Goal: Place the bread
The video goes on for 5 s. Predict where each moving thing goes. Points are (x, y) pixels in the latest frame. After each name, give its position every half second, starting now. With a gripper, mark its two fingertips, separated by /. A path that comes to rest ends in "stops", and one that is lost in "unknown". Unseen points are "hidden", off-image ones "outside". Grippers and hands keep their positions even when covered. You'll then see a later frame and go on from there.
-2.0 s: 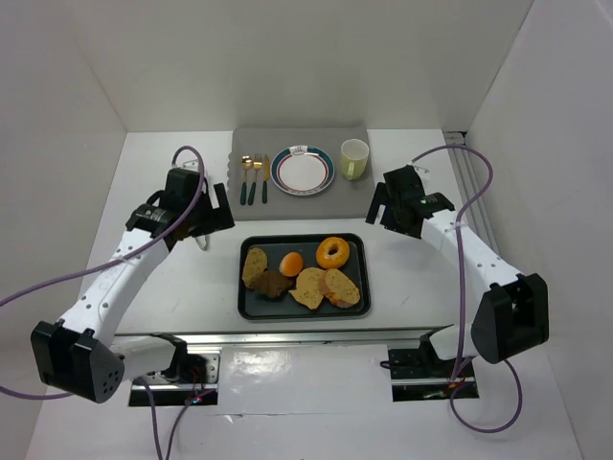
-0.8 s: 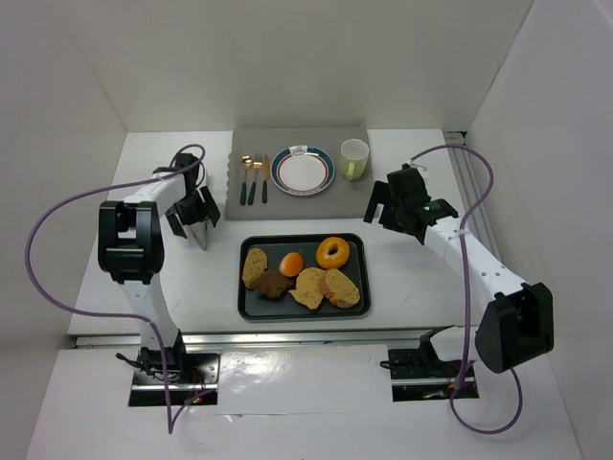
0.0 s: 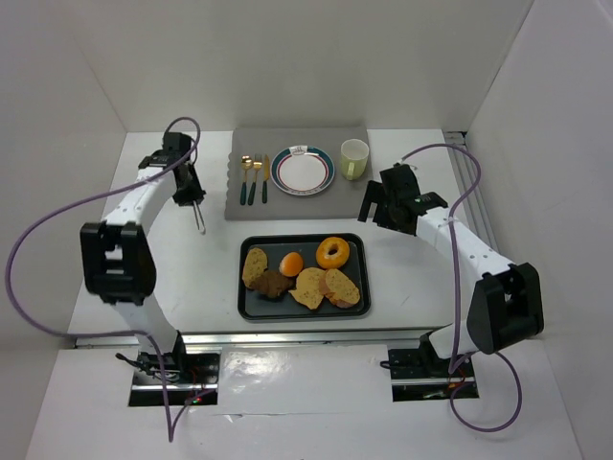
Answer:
metal tongs: (194, 194) (224, 235) (223, 247) (232, 260) (234, 252) (273, 172) (286, 165) (288, 165) (246, 221) (233, 275) (236, 298)
oval bread slice: (255, 267) (255, 267) (255, 267) (255, 266) (256, 252) (294, 170) (306, 170) stops
robot's left gripper: (194, 204)/(198, 202) (215, 242)/(233, 242) (213, 252)/(229, 253) (221, 269)/(237, 271) (229, 261)/(234, 261) (267, 179)/(272, 180) (284, 173)/(292, 173) (277, 165)/(293, 165) (236, 231)/(253, 232) (220, 285)/(238, 281) (220, 309)/(239, 303)

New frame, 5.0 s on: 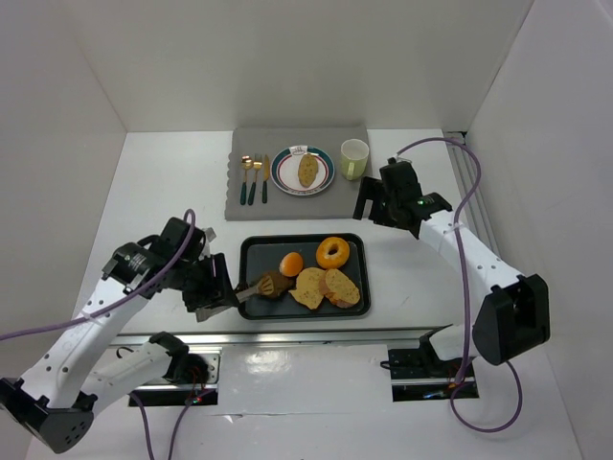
metal tongs: (236, 298) (240, 294) (227, 245) (243, 197) (262, 175) (270, 167) (252, 181) (244, 248) (245, 281) (248, 273) (281, 192)
dark brown croissant: (272, 284) (270, 283) (259, 225) (270, 176) (279, 156) (286, 160) stops
small orange bun: (291, 264) (291, 264) (286, 254) (270, 261) (264, 267) (261, 270) (261, 270) (262, 270) (262, 269) (267, 263) (300, 176)
robot's left gripper: (220, 309)/(239, 303) (228, 305)/(244, 299) (220, 279)/(232, 276) (240, 203)/(251, 200) (261, 177)/(271, 174) (265, 181)/(282, 173) (238, 172)/(257, 166) (227, 266)/(247, 262) (231, 295)/(249, 289) (240, 283)/(253, 279) (273, 197)/(285, 196)

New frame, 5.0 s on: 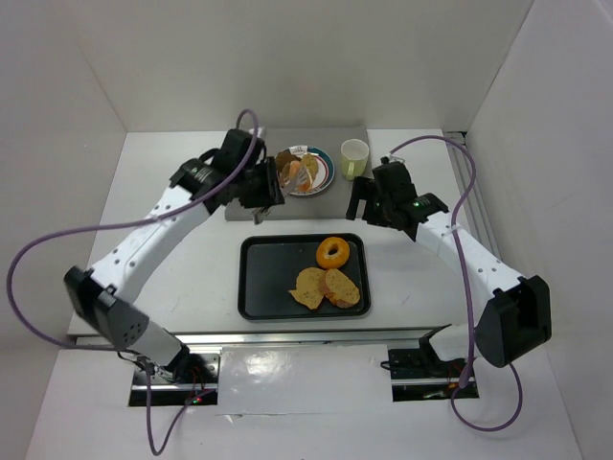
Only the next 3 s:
metal tongs: (281, 193) (302, 178) (303, 178) (254, 162) (201, 185) (190, 207) (193, 220)
small orange bun: (300, 176) (320, 167) stops
robot's left gripper: (270, 202)/(282, 200) (298, 179)/(309, 178) (294, 186)/(312, 186) (267, 158)/(283, 157) (179, 203)/(195, 197) (178, 226)/(204, 214) (202, 194)/(230, 184)

